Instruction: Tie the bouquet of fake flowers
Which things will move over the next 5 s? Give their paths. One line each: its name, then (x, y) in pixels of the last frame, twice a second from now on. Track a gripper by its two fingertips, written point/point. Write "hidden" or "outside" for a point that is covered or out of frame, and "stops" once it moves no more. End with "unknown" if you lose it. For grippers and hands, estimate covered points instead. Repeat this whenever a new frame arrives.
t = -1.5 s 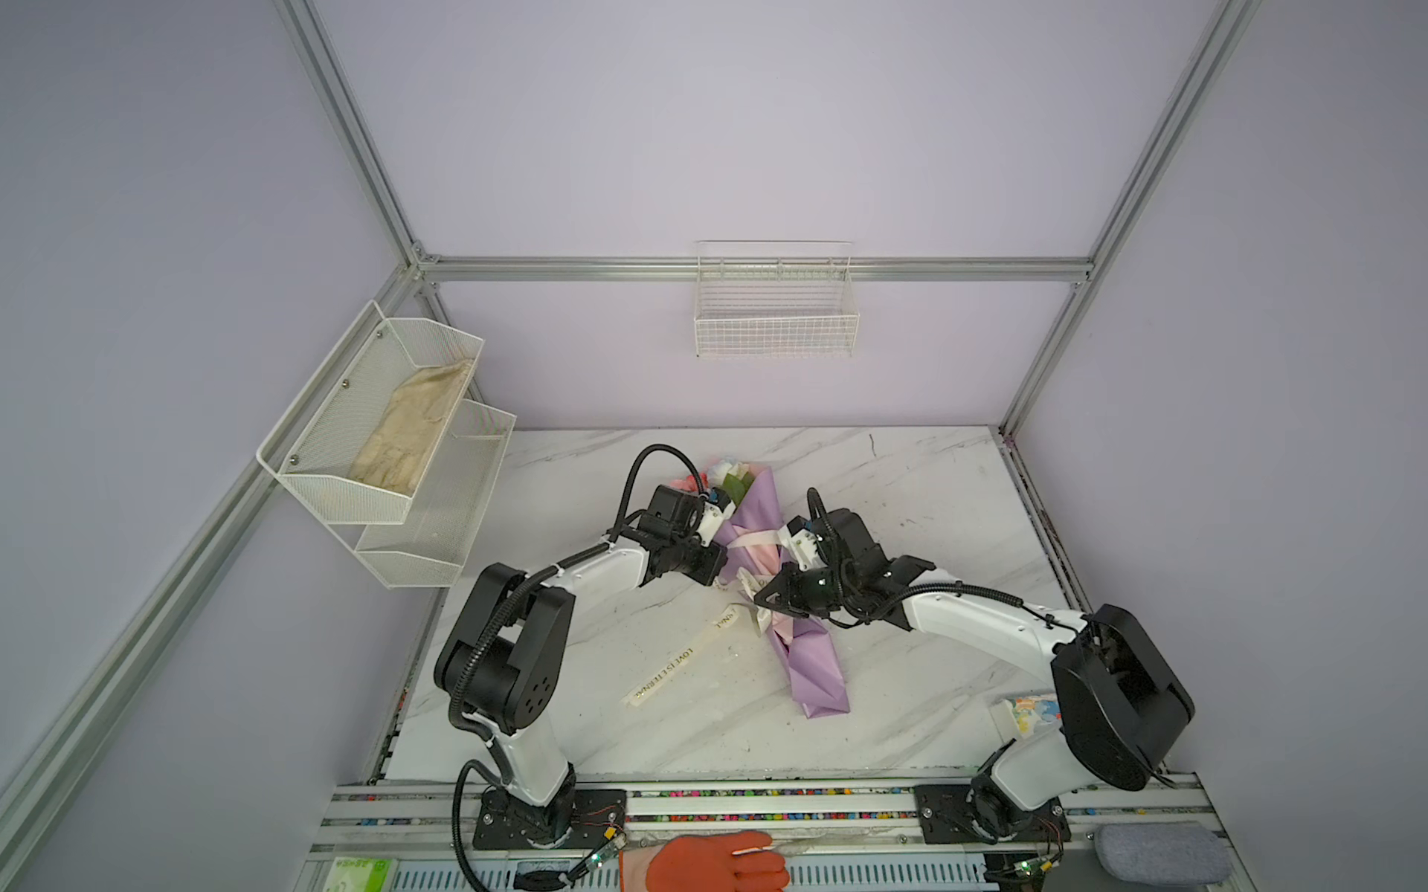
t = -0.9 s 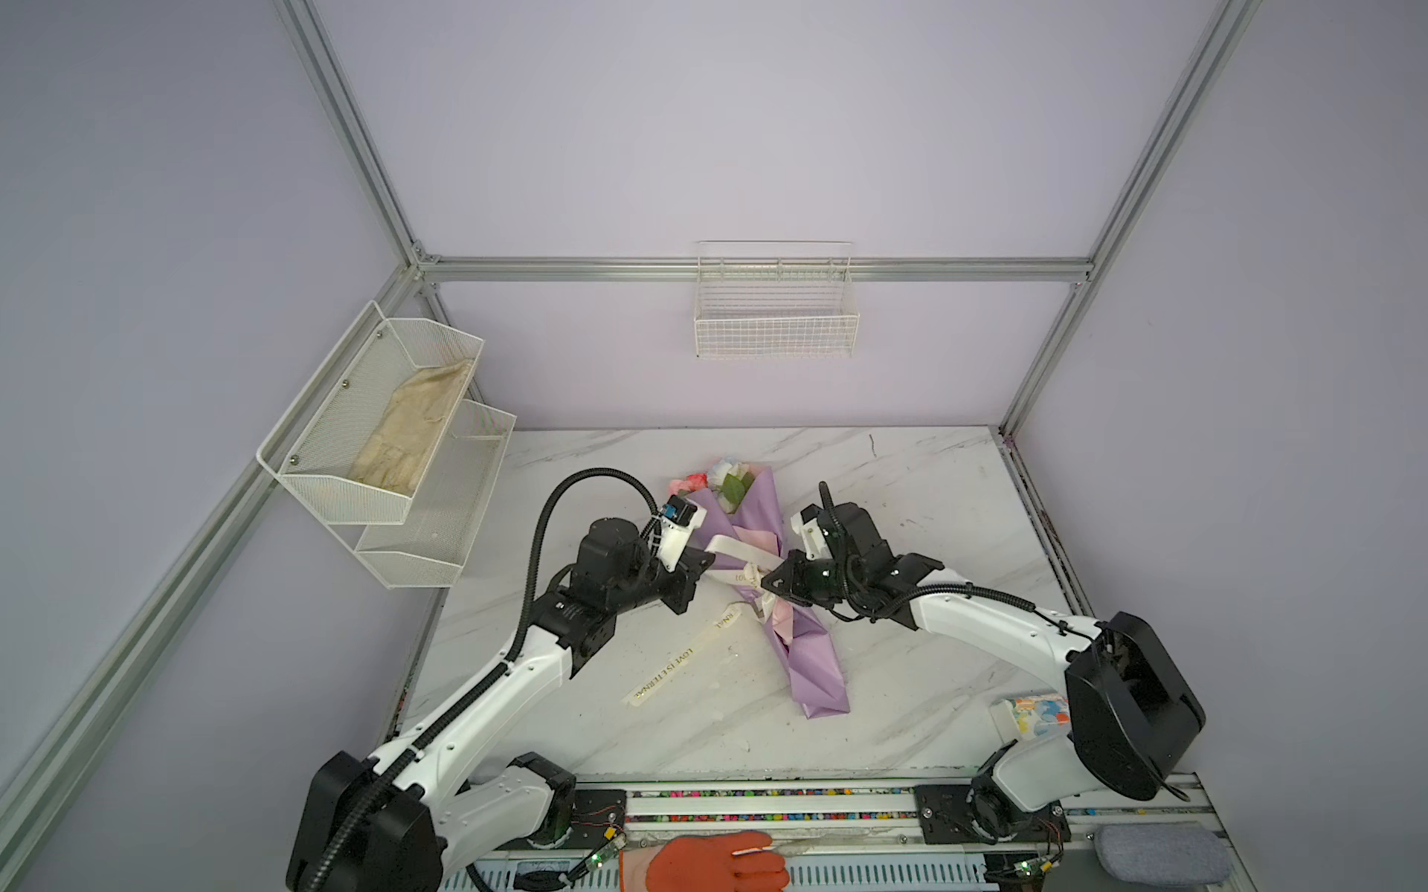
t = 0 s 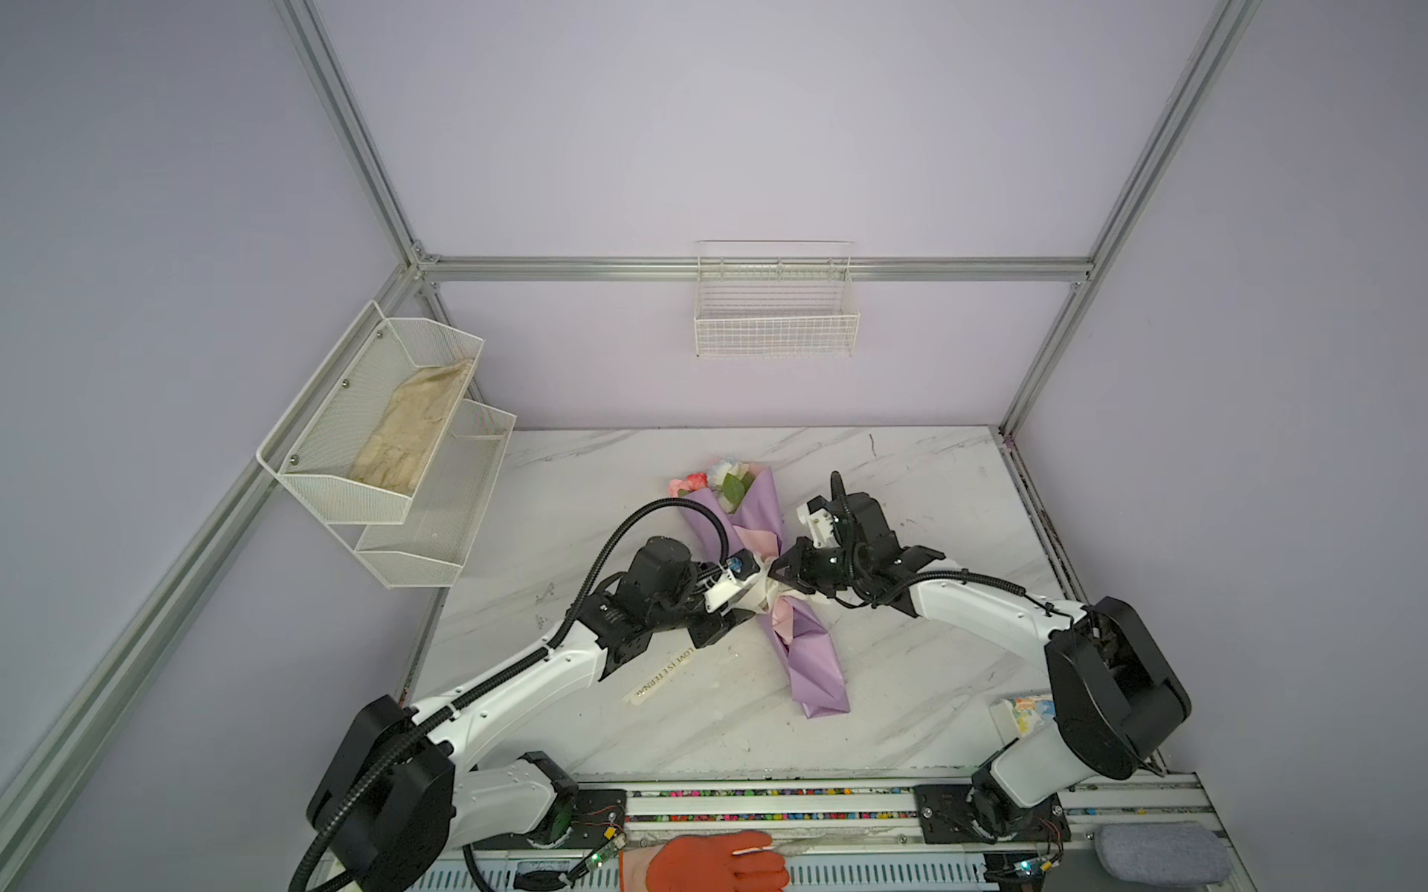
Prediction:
cream printed ribbon: (723, 618) (723, 617) (723, 616) (723, 615) (723, 620) (727, 620) (730, 618) (734, 621) (740, 632) (748, 641) (750, 642)
robot's left gripper: (739, 584)/(753, 613) (757, 579)/(766, 596) (761, 594)/(761, 594) (756, 595)/(756, 595) (764, 632)/(764, 633) (802, 619)/(802, 620) (828, 574)/(828, 575) (831, 591)/(831, 594) (833, 626)/(831, 635) (780, 576)/(790, 606) (760, 585)/(779, 607)

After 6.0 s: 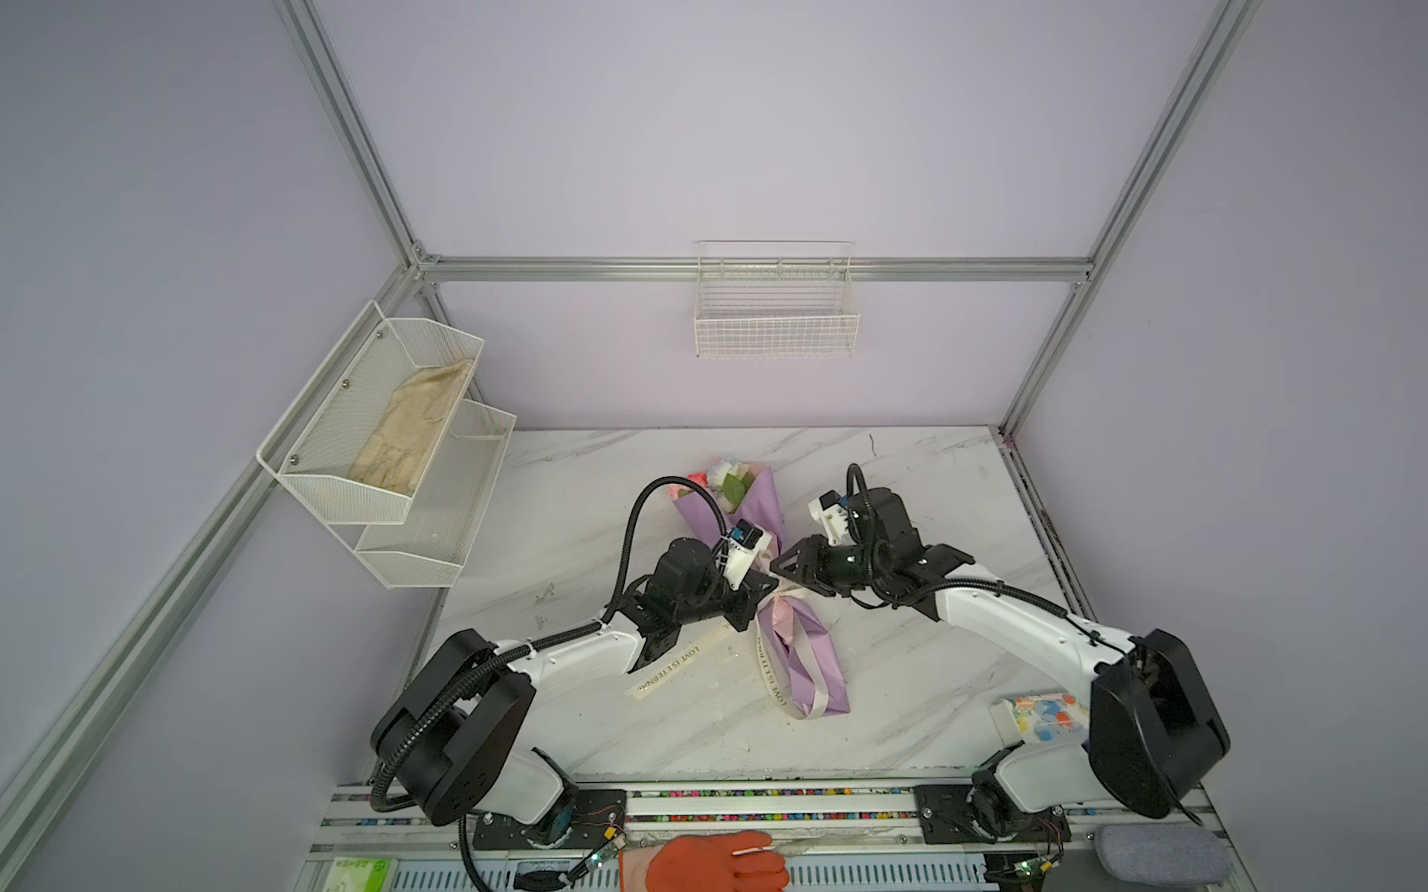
cream printed ribbon: (750, 640) (752, 638) (752, 638) (753, 626) (753, 615) (756, 604) (769, 607) stops
robot's left gripper: (776, 582)/(777, 582) (774, 578)/(774, 579) (773, 582)/(774, 582) (774, 584)/(774, 585) (770, 590)/(770, 590) (768, 589)/(768, 589) (759, 604)/(759, 604) (725, 617)/(725, 617) (692, 637)/(704, 640) (690, 606)/(715, 619) (772, 550)/(786, 572)
robot's right gripper: (772, 566)/(784, 572) (804, 636)/(819, 640) (797, 664)/(816, 665) (817, 663)/(818, 663) (804, 579)/(805, 579) (851, 508)/(852, 508) (908, 559)/(909, 559) (916, 559)/(917, 560) (913, 559)/(914, 560) (908, 559)/(909, 559) (900, 552)/(901, 552)

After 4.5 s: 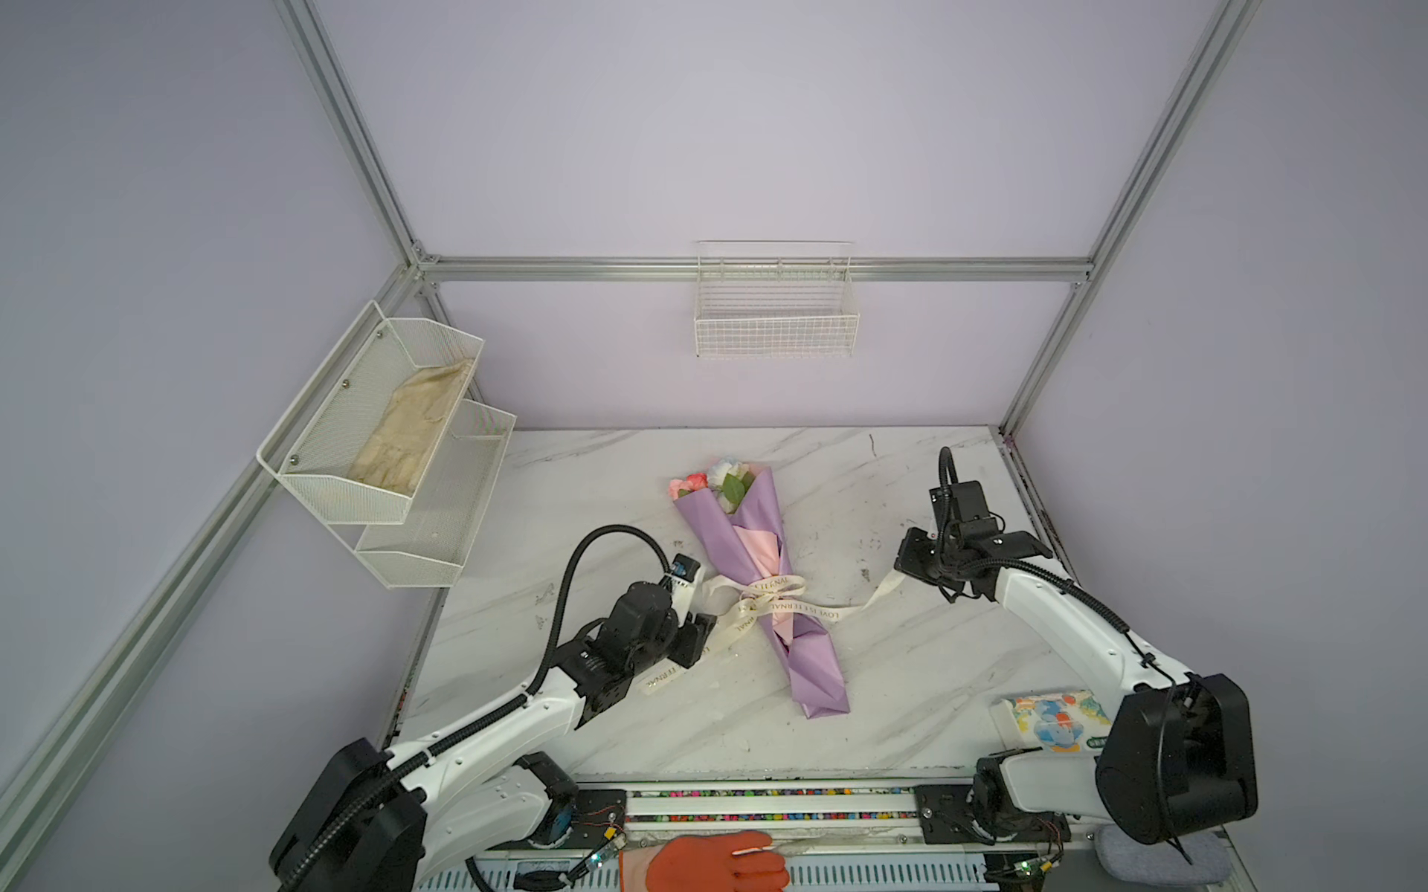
cream printed ribbon: (770, 607) (768, 609) (768, 609) (761, 613) (754, 618) stops
robot's left gripper: (690, 606)/(715, 619) (772, 550)/(786, 572) (770, 576)/(777, 590) (780, 577)/(781, 577) (787, 576)/(787, 576) (787, 584)/(788, 584) (790, 587)/(790, 588) (787, 585)/(793, 595) (778, 572)/(785, 583) (781, 590)/(785, 602) (787, 599)/(790, 612)
robot's right gripper: (908, 559)/(909, 559) (900, 552)/(901, 552) (899, 552)/(900, 552) (898, 561)/(902, 563) (865, 551)/(876, 565) (799, 567)/(806, 587) (787, 571)/(792, 591) (792, 579)/(792, 580) (796, 596)/(797, 597) stops

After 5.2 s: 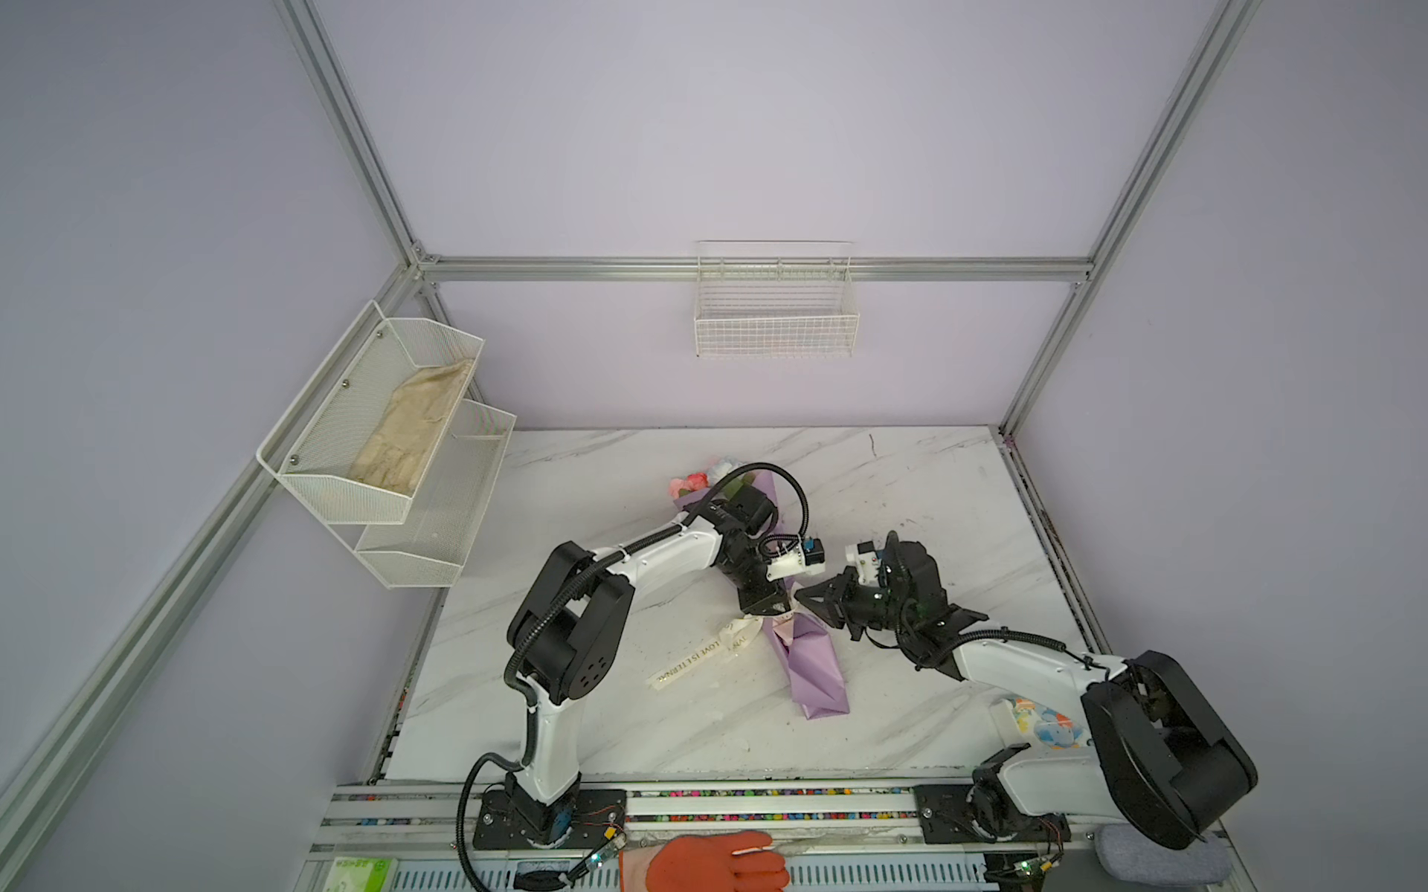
robot's left gripper: (788, 603)/(791, 616) (788, 608)/(789, 615) (789, 605)/(790, 607) (791, 590)/(792, 590) (789, 582)/(790, 582) (789, 580)/(790, 580) (791, 580)/(792, 580) (790, 579)/(790, 579) (779, 568)/(789, 584) (734, 587)/(755, 606) (744, 616)/(760, 630)
robot's right gripper: (796, 596)/(796, 597) (796, 597)/(797, 597) (801, 602)/(801, 603) (804, 611)/(804, 612) (810, 580)/(824, 589) (804, 588)/(820, 581) (789, 591)/(804, 582) stops

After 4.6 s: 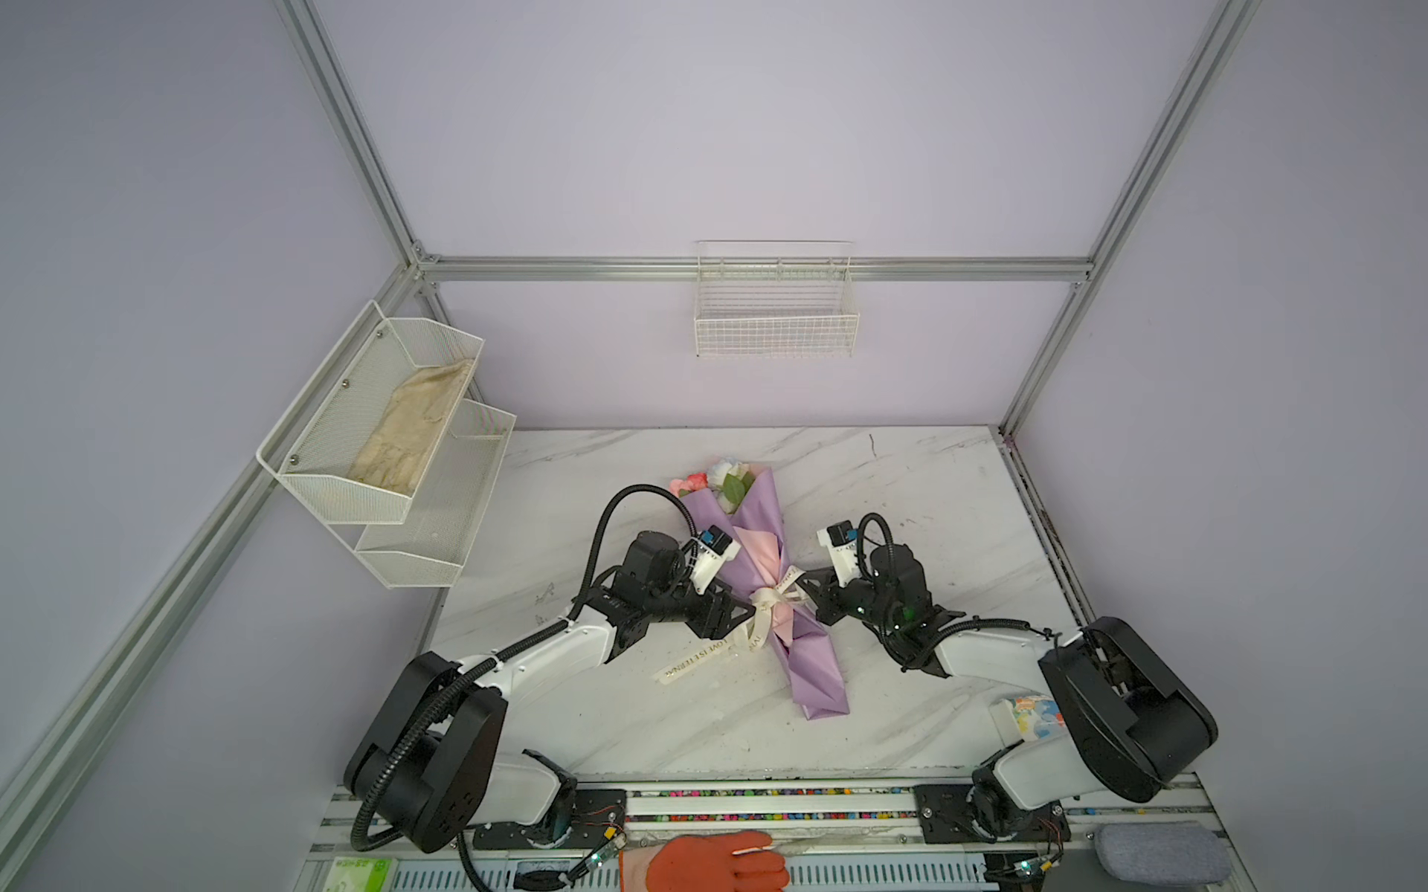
robot's left gripper: (733, 592)/(755, 611) (747, 618)/(758, 629) (745, 627)/(745, 628) (720, 631)/(721, 631) (706, 632)/(707, 632) (706, 635)/(707, 635) (705, 637)/(706, 637) (710, 627)/(710, 627) (711, 629)/(712, 629) (709, 631)/(709, 631) (700, 637)/(701, 638)
robot's right gripper: (796, 579)/(796, 579) (797, 579)/(798, 579) (809, 566)/(810, 566) (826, 577)/(826, 577) (836, 571)/(836, 571) (851, 574)/(852, 575) (841, 584)/(856, 587) (793, 571)/(806, 583) (786, 570)/(796, 585) (795, 565)/(795, 566) (815, 566)/(816, 566)

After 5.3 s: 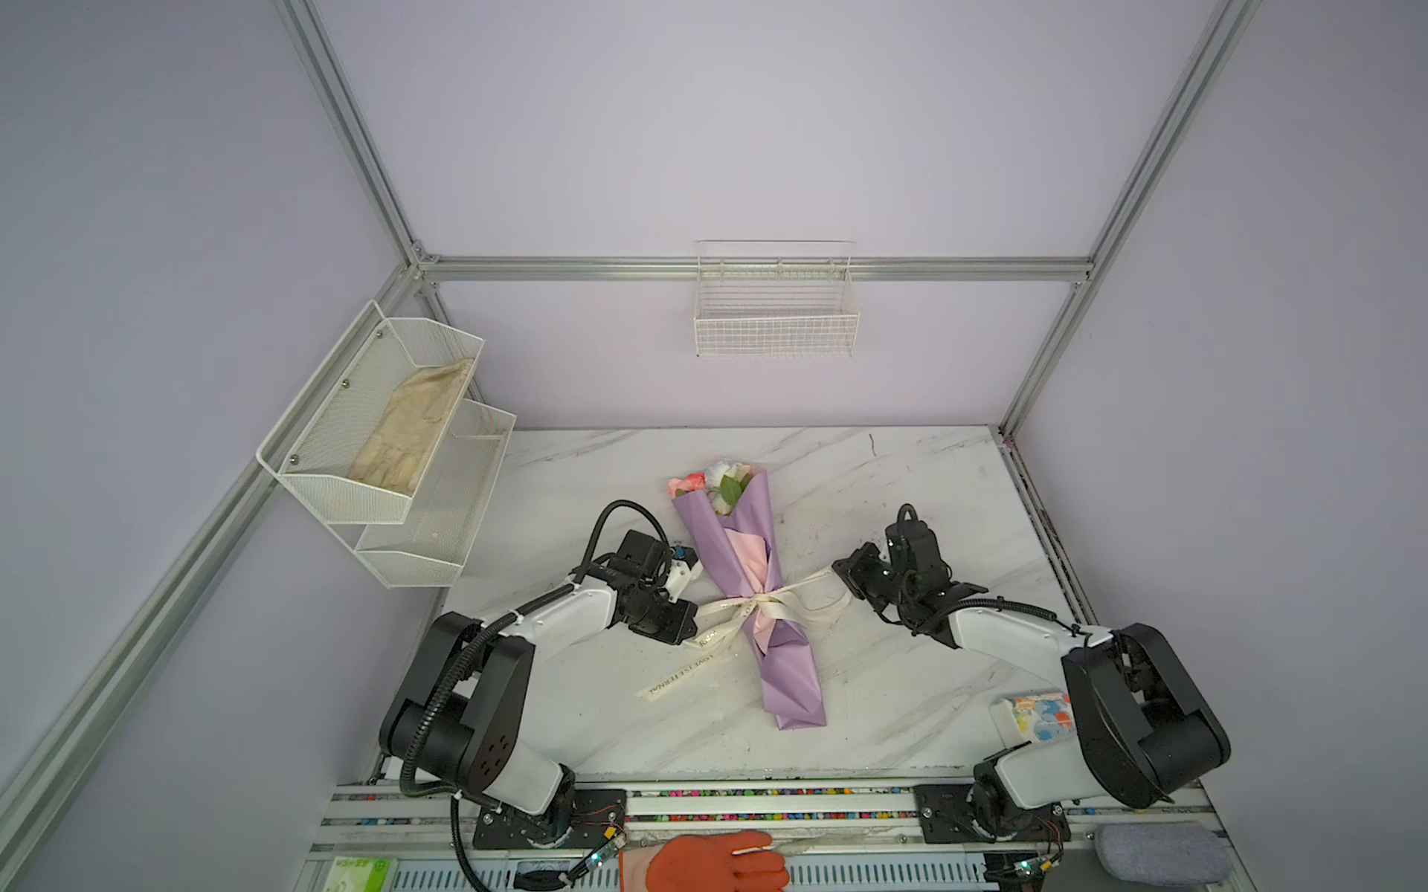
robot's left gripper: (695, 632)/(695, 632) (681, 618)/(682, 618) (677, 620)/(677, 620) (672, 613)/(672, 613) (676, 609)/(677, 609) (678, 610)/(678, 610) (680, 600)/(681, 600) (635, 571)/(664, 573) (657, 562)/(689, 562) (695, 591)/(723, 586) (722, 575)/(743, 570)
robot's right gripper: (837, 565)/(837, 565) (859, 569)/(860, 570) (866, 576)/(866, 577) (868, 578)/(869, 578) (876, 580)/(877, 581) (880, 581)/(880, 582) (880, 581)/(881, 581) (881, 546)/(894, 557) (856, 540)/(869, 551) (785, 571)/(800, 579) (770, 569)/(783, 578)

